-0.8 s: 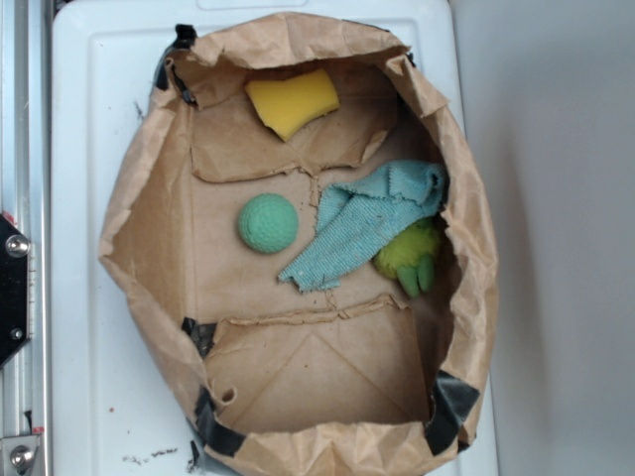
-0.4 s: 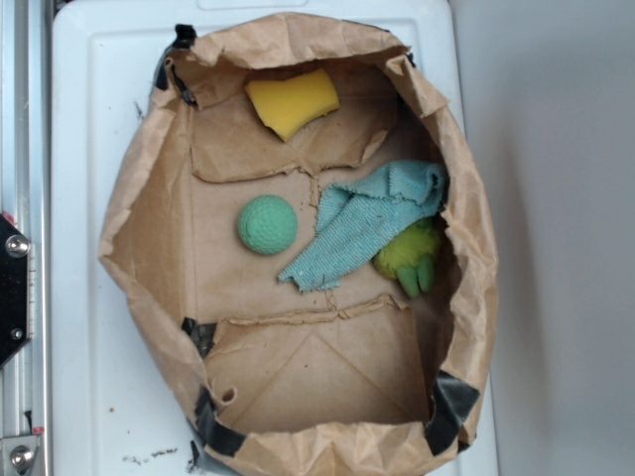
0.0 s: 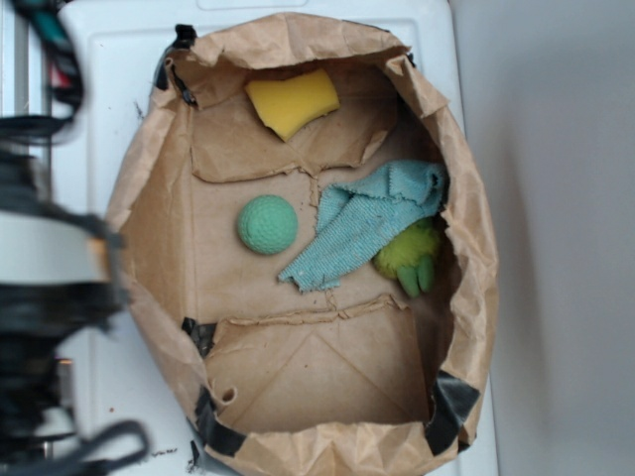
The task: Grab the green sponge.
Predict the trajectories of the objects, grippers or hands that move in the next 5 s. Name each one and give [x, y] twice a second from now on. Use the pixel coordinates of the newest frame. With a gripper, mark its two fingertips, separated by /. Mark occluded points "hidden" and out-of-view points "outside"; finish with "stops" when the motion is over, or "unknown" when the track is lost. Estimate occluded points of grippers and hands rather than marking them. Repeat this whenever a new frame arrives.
green dimpled ball: [267, 224] [267, 224] [267, 224] [267, 224] hidden [267, 224] [267, 224] [267, 224] [267, 224] [254, 232] [245, 235]
black robot gripper: outside outside [290, 212]/[238, 79] [283, 216]/[232, 83] [260, 238]/[210, 103] [278, 215]/[205, 100] [320, 191]/[244, 86] [335, 184]/[262, 83] [327, 191]/[261, 90] [308, 202]/[245, 100] [295, 204]/[233, 102]

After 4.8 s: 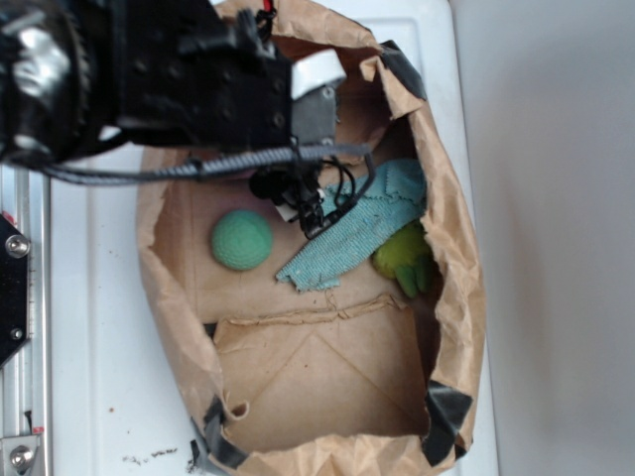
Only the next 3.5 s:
green dimpled ball: [241, 239] [251, 230] [261, 220] [263, 223] stops
black robot gripper: [292, 210]/[228, 107] [301, 194]/[240, 94] [310, 178]/[252, 81] [319, 172]/[267, 80] [314, 163]/[272, 86] [305, 154]/[274, 94] [303, 157]/[279, 105] [311, 179]/[286, 121]

